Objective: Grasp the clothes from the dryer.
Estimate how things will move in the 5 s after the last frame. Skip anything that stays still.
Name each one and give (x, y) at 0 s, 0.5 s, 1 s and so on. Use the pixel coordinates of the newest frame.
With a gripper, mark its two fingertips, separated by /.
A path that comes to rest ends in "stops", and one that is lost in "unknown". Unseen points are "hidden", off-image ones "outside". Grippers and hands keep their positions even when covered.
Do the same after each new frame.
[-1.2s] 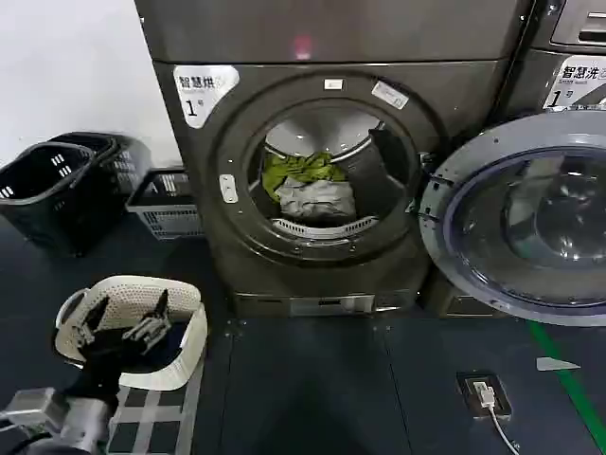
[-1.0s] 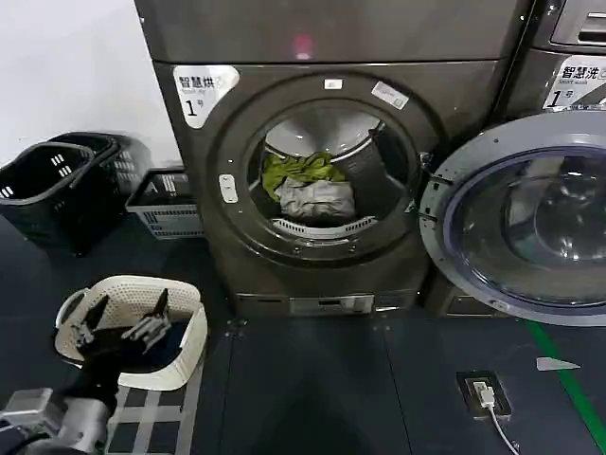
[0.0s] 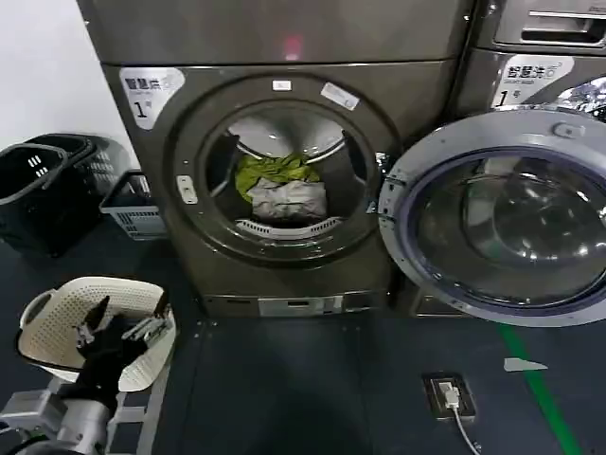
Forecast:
light grey garment: (287, 200) (271, 200) (255, 201) (249, 204) (249, 209) (244, 220) (243, 231) (240, 245) (236, 261) (234, 273) (235, 274)
black robot gripper: (108, 296)/(167, 292) (113, 297)/(171, 297) (118, 297)/(175, 301) (126, 298)/(181, 300) (135, 298)/(189, 295) (135, 297)/(189, 295) (134, 297)/(188, 295) (134, 297)/(188, 295) (134, 297)/(188, 295) (136, 292)/(190, 290) (148, 266)/(196, 265)

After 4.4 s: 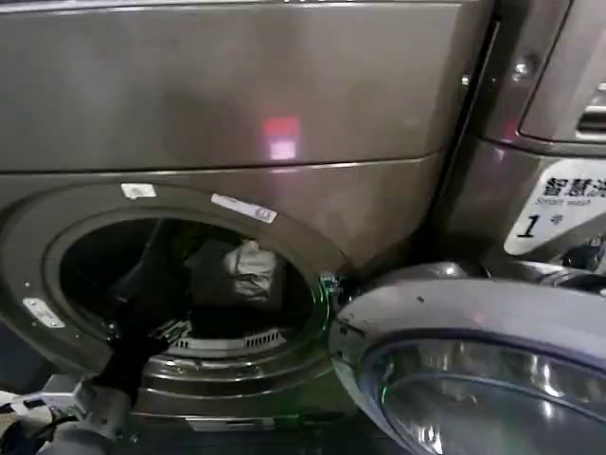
black robot gripper: (134, 297)/(188, 295) (146, 271)/(195, 270) (158, 245)/(202, 246) (181, 223)/(219, 225) (198, 219)/(233, 223) (200, 232)/(233, 236) (201, 244)/(233, 248) (209, 254)/(228, 258) (219, 253)/(225, 255) (221, 245)/(227, 247) (223, 240)/(228, 242)

